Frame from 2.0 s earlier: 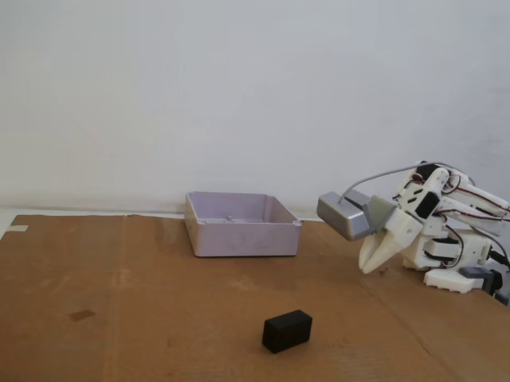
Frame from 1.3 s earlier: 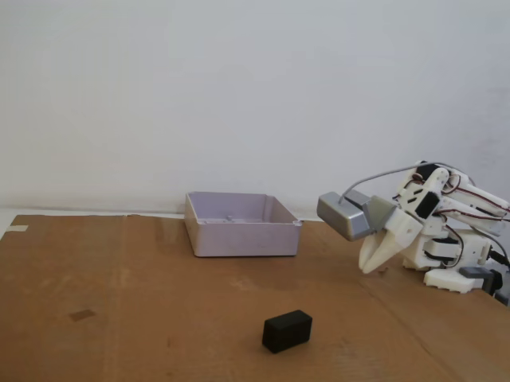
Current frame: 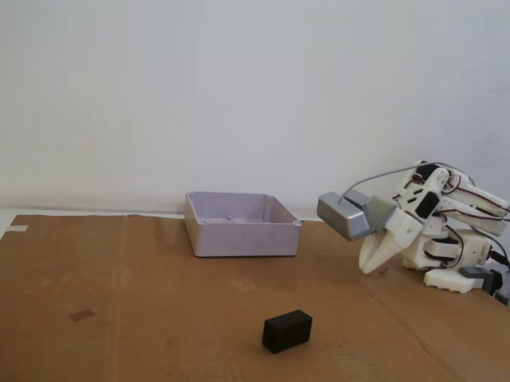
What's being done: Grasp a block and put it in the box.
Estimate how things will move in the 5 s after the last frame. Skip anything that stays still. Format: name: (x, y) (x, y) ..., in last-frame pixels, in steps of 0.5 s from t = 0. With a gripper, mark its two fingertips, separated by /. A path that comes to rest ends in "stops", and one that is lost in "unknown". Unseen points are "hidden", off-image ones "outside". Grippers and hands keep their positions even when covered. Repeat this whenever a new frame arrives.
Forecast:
gripper: (359, 270)/(358, 269) (359, 270)/(358, 269) (359, 270)/(358, 269) (359, 270)/(358, 269) (351, 264)/(351, 263) (354, 265)/(353, 265) (352, 243)/(351, 243) (346, 231)/(345, 230) (337, 219)/(335, 219) (328, 219)/(327, 218) (331, 237)/(330, 236)

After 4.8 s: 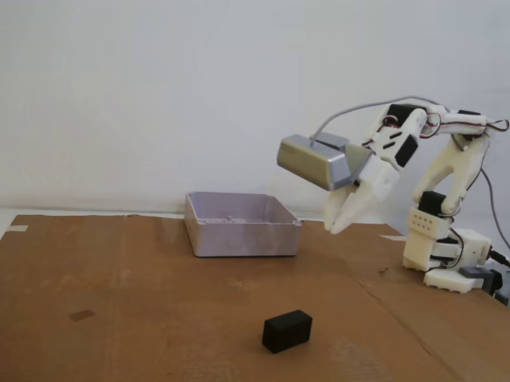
gripper: (324, 229)/(323, 228) (328, 242)/(327, 241) (314, 233)/(312, 232) (312, 242)/(311, 240) (306, 252)/(305, 251) (304, 261)/(302, 260) (299, 269)/(298, 268) (296, 272)/(295, 271) (285, 299)/(283, 298) (288, 292)/(287, 291) (293, 292)/(288, 288)

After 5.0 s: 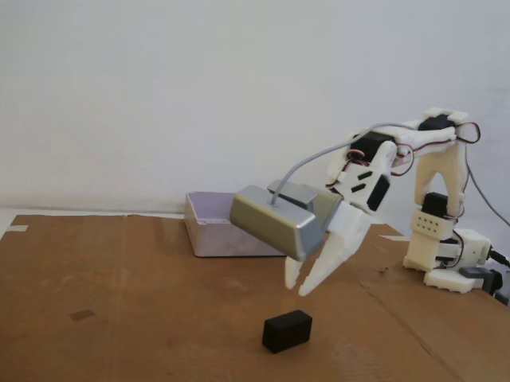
gripper: (293, 292)/(288, 288) (293, 293)/(267, 274) (303, 299)/(278, 281) (306, 319)/(280, 306) (307, 331)/(280, 320) (307, 339)/(280, 331) (308, 345)/(281, 339) (307, 344)/(278, 337) (305, 349)/(275, 342) (296, 354)/(266, 345) (296, 354)/(266, 345)

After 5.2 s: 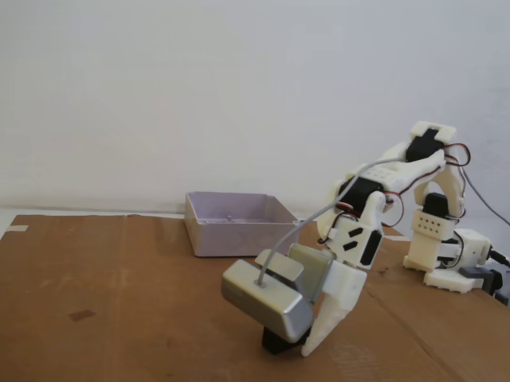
black rectangular block: (286, 333) (287, 335) (288, 338) (288, 338) (288, 338) (288, 338) (287, 337) (286, 336) (283, 333) (273, 317) (255, 286)
gripper: (296, 354)/(266, 345) (293, 352)/(279, 348) (292, 354)/(282, 351) (291, 354)/(282, 351) (291, 354)/(282, 351) (291, 354)/(282, 351) (289, 352)/(279, 349) (289, 351)/(279, 347) (286, 348)/(276, 344) (275, 338)/(265, 333) (254, 296)/(244, 289)

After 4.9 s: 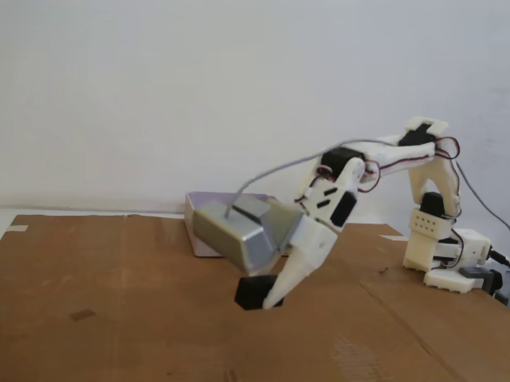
black rectangular block: (259, 292) (241, 263) (224, 228) (214, 185) (216, 162) (223, 167) (230, 172) (245, 202) (244, 212) (243, 218) (243, 219)
gripper: (258, 305)/(248, 299) (237, 273)/(228, 266) (215, 232)/(206, 223) (206, 180)/(199, 170) (207, 162)/(201, 151) (210, 136)/(206, 127) (220, 165)/(216, 157) (241, 209)/(234, 203) (239, 221)/(233, 214) (234, 217)/(229, 210) (235, 222)/(230, 215)

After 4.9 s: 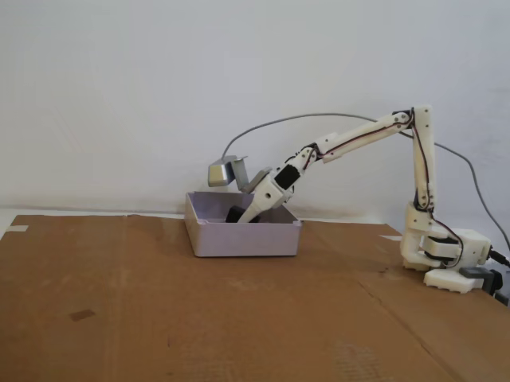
gripper: (235, 222)/(230, 215) (235, 222)/(230, 215) (234, 223)/(221, 204) (234, 223)/(217, 199) (235, 223)/(215, 195) (232, 219)/(210, 185) (209, 181)/(192, 141) (193, 148)/(183, 106) (190, 151)/(188, 144) stops

